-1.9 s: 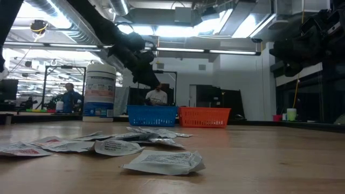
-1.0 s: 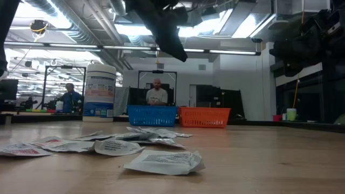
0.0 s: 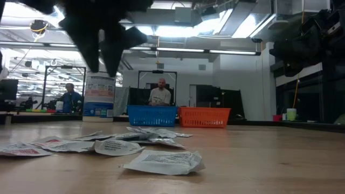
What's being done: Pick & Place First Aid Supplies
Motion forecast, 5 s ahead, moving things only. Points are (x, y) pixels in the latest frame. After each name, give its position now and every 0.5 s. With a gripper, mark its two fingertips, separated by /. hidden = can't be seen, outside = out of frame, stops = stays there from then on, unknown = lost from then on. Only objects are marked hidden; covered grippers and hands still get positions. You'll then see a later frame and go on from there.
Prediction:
small white packet: (94, 137) (94, 137) (94, 137) (98, 136) (119, 87) (151, 38) (170, 23) (176, 39) (175, 59) (160, 77) (157, 88)
robot's left gripper: (110, 75)/(95, 72) (99, 114)/(88, 113) (98, 136)/(93, 137) (93, 143)/(92, 143) (106, 110)/(106, 110) outside outside (195, 21)/(195, 21) (174, 62)/(174, 62) (156, 77)/(156, 77) (153, 90)/(154, 90)

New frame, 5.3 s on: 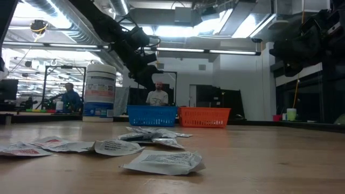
white packet with red print: (22, 150) (22, 150) (22, 150) (22, 150) (22, 150) (22, 150) (22, 150) (22, 150) (22, 150) (15, 151) (5, 155)
robot's left gripper: (153, 90)/(154, 91) (162, 82)/(164, 82) (171, 80)/(173, 80) (182, 75)/(184, 74) (165, 78)/(164, 77) (126, 58)/(115, 50) outside outside (30, 128)/outside outside outside

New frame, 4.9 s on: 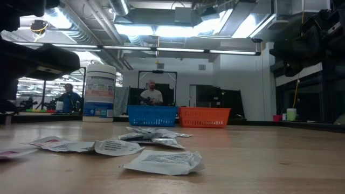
white packet with red print: (8, 153) (20, 111) (47, 33) (127, 48) (161, 67) (164, 78) (161, 86) (157, 93) (152, 100) hidden hidden
robot's left gripper: outside outside (35, 32)/(35, 32) (132, 45)/(132, 45) (165, 68)/(165, 68) (161, 80)/(161, 80) (157, 93)/(157, 93) (156, 95)/(156, 95) (151, 97)/(153, 97) (154, 92)/(154, 91) (160, 85)/(156, 84)

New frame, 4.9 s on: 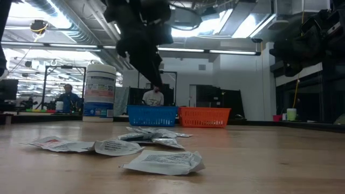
white packet with red print: (49, 143) (49, 143) (49, 143) (50, 143) (55, 144) (65, 135) (81, 98) (120, 41) (150, 56) (156, 78) (155, 91)
white packet with black print: (71, 147) (71, 147) (71, 147) (74, 146) (89, 143) (94, 141) (94, 148) stops
white packet with black print: (119, 148) (119, 148) (119, 148) (120, 147) (124, 145) (126, 143) (124, 148) stops
robot's left gripper: (160, 86)/(157, 85) (139, 76)/(126, 73) (66, 64)/(30, 55) (70, 121)/(42, 122) (66, 146)/(34, 150) (62, 147)/(61, 147) (70, 94)/(70, 94) (111, 47)/(111, 47) (155, 57)/(155, 57) (153, 79)/(153, 79) (158, 97)/(158, 97)

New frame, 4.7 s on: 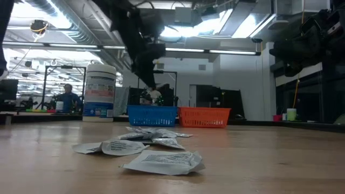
white packet with red print: (155, 88) (155, 93) (154, 98) hidden hidden hidden hidden hidden hidden hidden hidden
robot's left gripper: (154, 89)/(154, 89) (158, 98)/(158, 98) (156, 99)/(157, 98) (167, 86)/(166, 86) (176, 81)/(172, 82) (171, 65)/(159, 65) (135, 36)/(108, 33) (121, 42)/(88, 37) (123, 106)/(88, 109) (110, 149)/(71, 154) (105, 151)/(66, 155)

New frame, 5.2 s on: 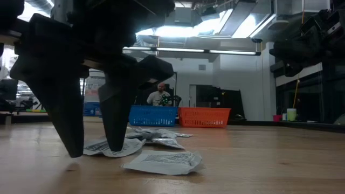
white packet with black print: (95, 147) (87, 147) (119, 135) (159, 77) (185, 58) (196, 61) (198, 67) hidden hidden hidden hidden
white packet with black print: (123, 148) (121, 147) (133, 137) (168, 79) (190, 58) (199, 60) (201, 66) hidden hidden hidden hidden
robot's left gripper: (104, 151)/(66, 156) (108, 154)/(82, 159) (121, 142)/(121, 142) (169, 73)/(169, 73) (198, 49)/(198, 49) (205, 54)/(205, 54) (208, 75)/(208, 75) (206, 94)/(206, 94) (203, 95)/(206, 93) (201, 77)/(203, 75) (194, 58)/(194, 57)

